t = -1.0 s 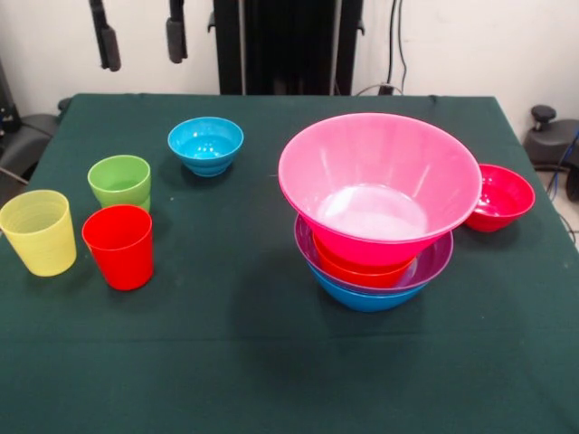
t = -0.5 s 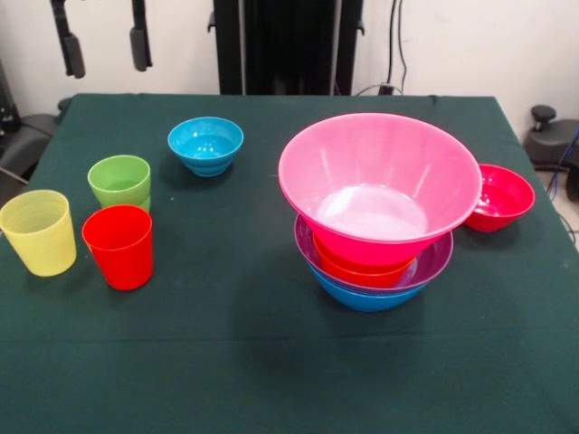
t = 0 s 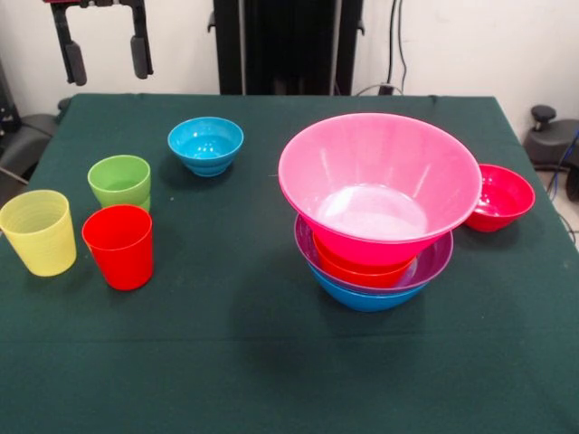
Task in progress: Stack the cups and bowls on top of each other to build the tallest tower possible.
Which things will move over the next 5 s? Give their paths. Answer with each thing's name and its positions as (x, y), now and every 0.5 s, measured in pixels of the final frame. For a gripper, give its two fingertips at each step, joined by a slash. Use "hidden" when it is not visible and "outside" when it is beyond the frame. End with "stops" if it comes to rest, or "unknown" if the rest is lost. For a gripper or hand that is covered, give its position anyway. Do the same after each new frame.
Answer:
gripper: (142, 77)/(94, 82) (145, 77)/(98, 83) (147, 78)/(100, 83) (158, 83)/(111, 89) (187, 105)/(145, 113) (197, 118)/(158, 127) (199, 121)/(161, 130) (209, 129)/(172, 139) (221, 151)/(186, 162) (223, 157)/(188, 168) (223, 157)/(189, 169)

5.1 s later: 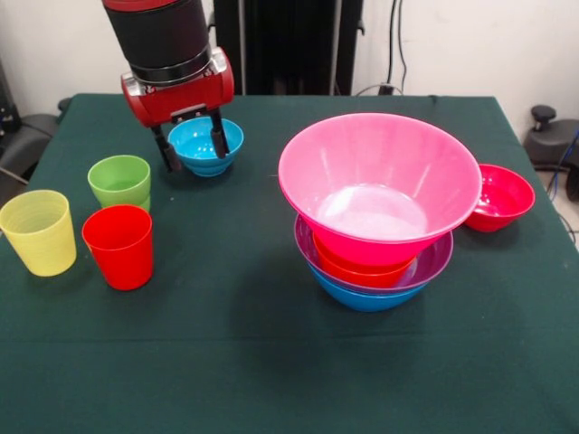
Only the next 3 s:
gripper: (223, 157)/(188, 169) (222, 158)/(187, 169) (219, 149)/(185, 160) (208, 134)/(176, 145) (179, 146)/(145, 155) (174, 148)/(140, 157) (193, 139)/(161, 149)

